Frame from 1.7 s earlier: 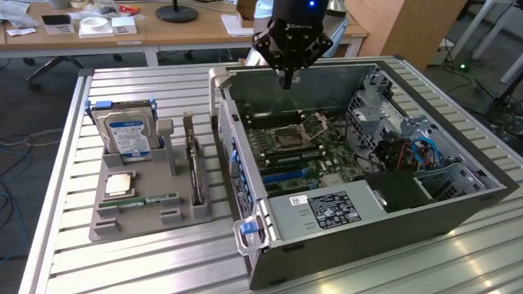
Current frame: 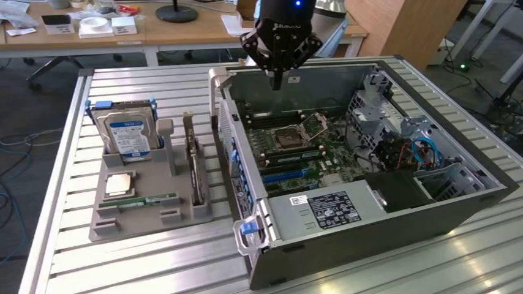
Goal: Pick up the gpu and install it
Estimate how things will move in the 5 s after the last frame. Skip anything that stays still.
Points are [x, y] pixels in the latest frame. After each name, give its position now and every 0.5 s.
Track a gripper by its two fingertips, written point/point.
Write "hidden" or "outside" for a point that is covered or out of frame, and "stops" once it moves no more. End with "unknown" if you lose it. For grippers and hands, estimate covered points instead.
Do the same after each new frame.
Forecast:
gripper: [273, 87]/[273, 87] [270, 87]/[270, 87] [267, 88]/[266, 88] [262, 88]/[262, 88] [257, 88]/[257, 88] [251, 89]/[251, 89] [246, 89]/[245, 89] [239, 89]/[239, 89] [232, 90]/[232, 90] [226, 90]/[226, 90] [219, 91]/[219, 91]

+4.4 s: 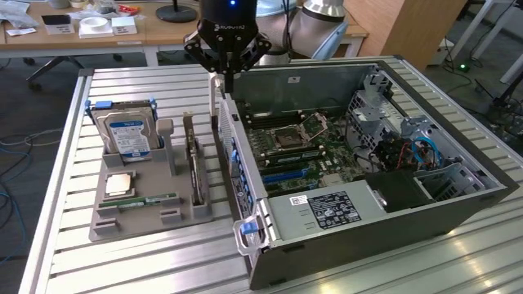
gripper: [227, 90]/[227, 90] [221, 91]/[220, 91] [213, 91]/[213, 91] [205, 92]/[205, 92] [199, 93]/[199, 93] [193, 94]/[192, 94] [186, 95]/[186, 95] stops

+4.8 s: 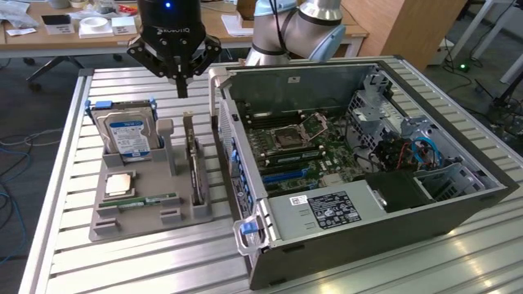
gripper: [183, 95]/[183, 95] [183, 96]/[183, 96] [184, 99]/[183, 99] [184, 103]/[184, 103] [185, 106]/[184, 106] [185, 109]/[184, 109] [184, 110]/[184, 110] [184, 110]/[183, 110] [184, 110]/[183, 110] [184, 110]/[183, 110] [188, 110]/[179, 110]

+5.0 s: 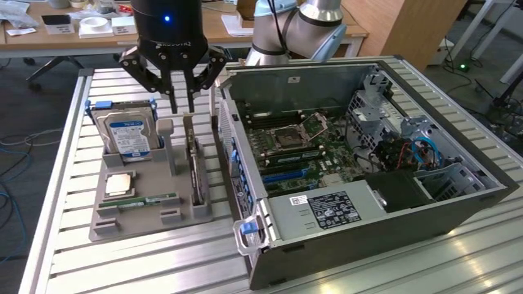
gripper: [188, 110]/[179, 110] [194, 109]/[173, 110] [194, 109]/[173, 110] [194, 113]/[173, 114] [195, 117]/[174, 118] [195, 121]/[175, 122] [196, 125]/[176, 126] [196, 128]/[176, 130] [196, 131]/[177, 133] [196, 133]/[177, 135] [197, 136]/[178, 137]

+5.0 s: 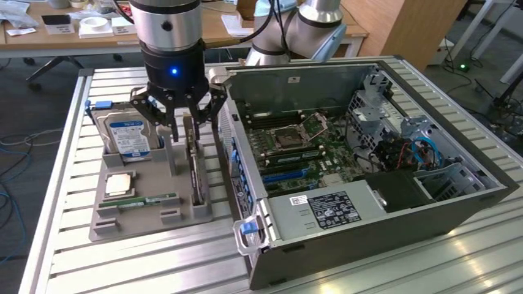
gripper: [197, 136]/[178, 137] [197, 138]/[178, 139] [197, 140]/[178, 142] [197, 142]/[179, 144] [197, 144]/[179, 146] [198, 146]/[179, 148] [198, 148]/[180, 150] [198, 149]/[180, 151] [199, 150]/[181, 151] [199, 152]/[181, 154] [199, 154]/[182, 156]

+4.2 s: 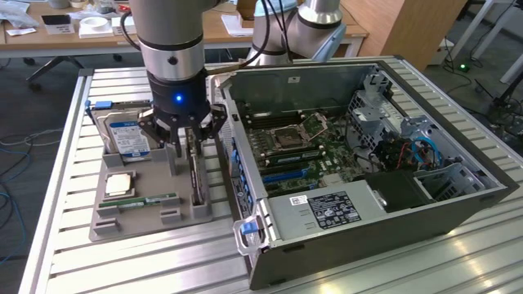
gripper: [199, 150]/[181, 152] [199, 153]/[181, 155] [199, 155]/[182, 157] [199, 157]/[182, 159] [200, 158]/[182, 160] [200, 159]/[183, 161] [200, 160]/[183, 162] [201, 162]/[184, 164] [201, 164]/[184, 165] stops

